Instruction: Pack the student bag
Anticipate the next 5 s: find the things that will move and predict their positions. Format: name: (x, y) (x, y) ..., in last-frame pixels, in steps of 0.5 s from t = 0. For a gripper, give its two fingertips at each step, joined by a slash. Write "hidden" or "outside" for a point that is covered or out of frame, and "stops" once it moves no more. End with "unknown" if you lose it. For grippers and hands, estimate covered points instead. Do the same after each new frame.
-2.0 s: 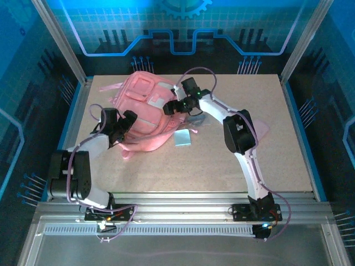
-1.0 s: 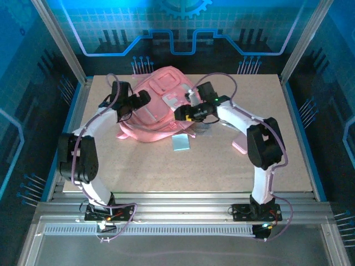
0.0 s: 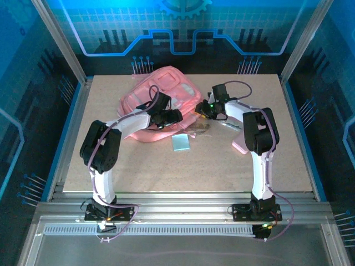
robot's left gripper: (168, 124)/(179, 119) (171, 124)/(180, 118) (173, 121)/(182, 116) (172, 122)/(177, 121) (171, 121)/(171, 121) (160, 127)/(160, 127) (158, 126)/(158, 126) (161, 118)/(161, 118) (163, 120)/(163, 120) (150, 124)/(157, 126) (160, 124)/(169, 123)
robot's right gripper: (196, 112)/(199, 114) (196, 111)/(197, 112) (196, 111)/(197, 111) (195, 111)/(196, 112) (195, 111)/(195, 111) (195, 109)/(195, 109) (194, 99)/(201, 104) (181, 104)/(188, 110) (171, 113)/(171, 113) (176, 108)/(176, 108) (173, 107)/(173, 107)

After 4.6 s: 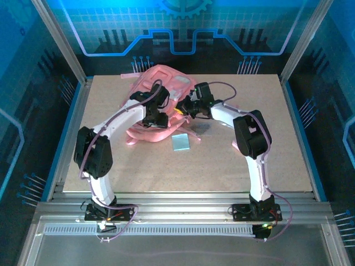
robot's left gripper: (153, 125)/(163, 126) (161, 124)/(170, 123) (162, 124)/(166, 124) (163, 124)/(163, 124) (158, 114)/(158, 114) (163, 122)/(172, 119) (162, 120)/(171, 118) (159, 119)/(170, 118) (158, 116)/(163, 116) (160, 114)/(160, 114) (156, 119)/(156, 119)
robot's right gripper: (175, 109)/(175, 109) (172, 106)/(172, 106) (172, 105)/(172, 105) (172, 105)/(172, 105) (172, 105)/(172, 105) (171, 103)/(171, 104) stops

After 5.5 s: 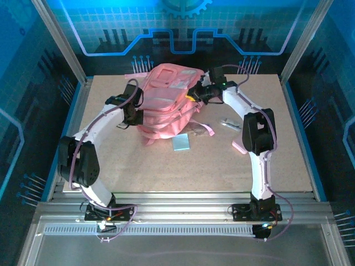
pink backpack: (169, 101) (163, 101) (162, 101) (161, 100) (161, 100) (164, 101) (164, 101) (164, 101) (165, 100) stops
robot's left gripper: (134, 121)/(134, 121) (159, 121)/(170, 120) (165, 120)/(178, 117) (168, 118)/(174, 116) (168, 116)/(168, 116) (162, 111)/(162, 111) (157, 119)/(161, 118) (169, 118)/(177, 116) (171, 119)/(179, 114) (170, 117)/(178, 112) (174, 109)/(180, 106)
robot's right gripper: (186, 96)/(186, 96) (179, 99)/(180, 99) (177, 98)/(177, 98) (177, 97)/(177, 97) (178, 95)/(178, 95) (179, 97)/(179, 97) (181, 98)/(181, 98) (181, 97)/(181, 97) (181, 96)/(181, 96) (181, 96)/(181, 96) (183, 92)/(183, 92)

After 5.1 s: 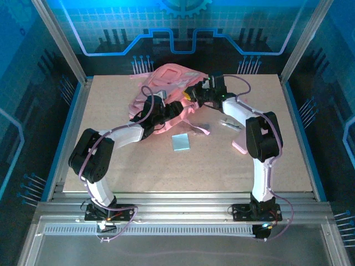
pink backpack: (166, 99) (166, 99) (165, 99) (166, 101) (168, 101) (171, 103) (173, 105) stops
light blue sticky note pad: (180, 142) (180, 142) (180, 142) (180, 142) (181, 142) (187, 141) (192, 141) (197, 140) (203, 138) (209, 136) (212, 134)
clear bag of paper clips: (200, 129) (200, 129) (200, 129) (200, 129) (201, 129) (203, 127) (206, 125) (208, 124) hidden hidden hidden
robot's left gripper: (174, 108)/(181, 105) (173, 107)/(178, 105) (173, 105)/(173, 105) (157, 113)/(158, 113) (154, 117)/(154, 117) (173, 120)/(173, 120) (181, 122)/(181, 122) (153, 120)/(153, 120) (149, 120)/(149, 120) (178, 123)/(178, 123) (182, 124)/(182, 124)
robot's right gripper: (183, 93)/(183, 93) (182, 95)/(182, 95) (182, 95)/(182, 95) (180, 98)/(180, 98) (183, 90)/(185, 93) (192, 100)/(200, 110) (185, 115)/(186, 116) (193, 113)/(193, 114) (189, 101)/(196, 106) (197, 109)/(209, 118) (186, 117)/(191, 123)

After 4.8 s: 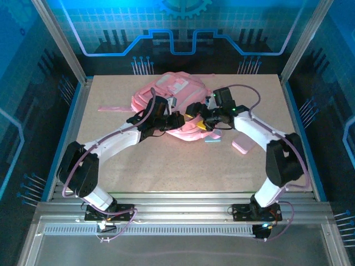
robot's left gripper: (184, 121)/(184, 121) (178, 127)/(178, 127) (147, 119)/(147, 119) (159, 122)/(166, 119) (173, 128)/(176, 125) (174, 128)/(174, 127) (173, 125)/(177, 119) (176, 128)/(179, 121) (173, 134)/(176, 127) (171, 129)/(175, 124) (166, 123)/(173, 119)
robot's right gripper: (186, 114)/(197, 124) (189, 119)/(189, 120) (191, 119)/(191, 119) (190, 118)/(190, 118) stops

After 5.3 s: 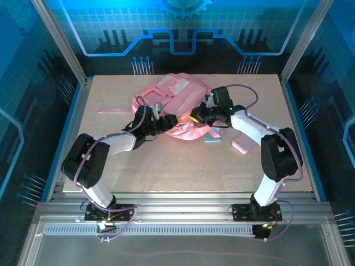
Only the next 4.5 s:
pink backpack: (174, 105) (174, 106) (174, 106) (173, 106) (173, 105) (173, 105) (173, 108) (161, 105) (151, 109) (150, 110)
robot's left gripper: (172, 123)/(178, 120) (177, 125)/(182, 121) (184, 129)/(188, 128) (181, 129)/(187, 127) (184, 128)/(186, 127) (175, 128)/(175, 128) (153, 124)/(153, 124) (133, 117)/(145, 114) (148, 115)/(161, 114) (158, 113)/(171, 115)
robot's right gripper: (190, 116)/(190, 117) (190, 116)/(190, 116) (189, 116)/(189, 116) (189, 116)/(189, 117) (189, 116)/(189, 116) (189, 116)/(189, 116) (186, 117)/(186, 117) (170, 112)/(170, 112) (174, 118)/(183, 122) (226, 118)/(240, 127)

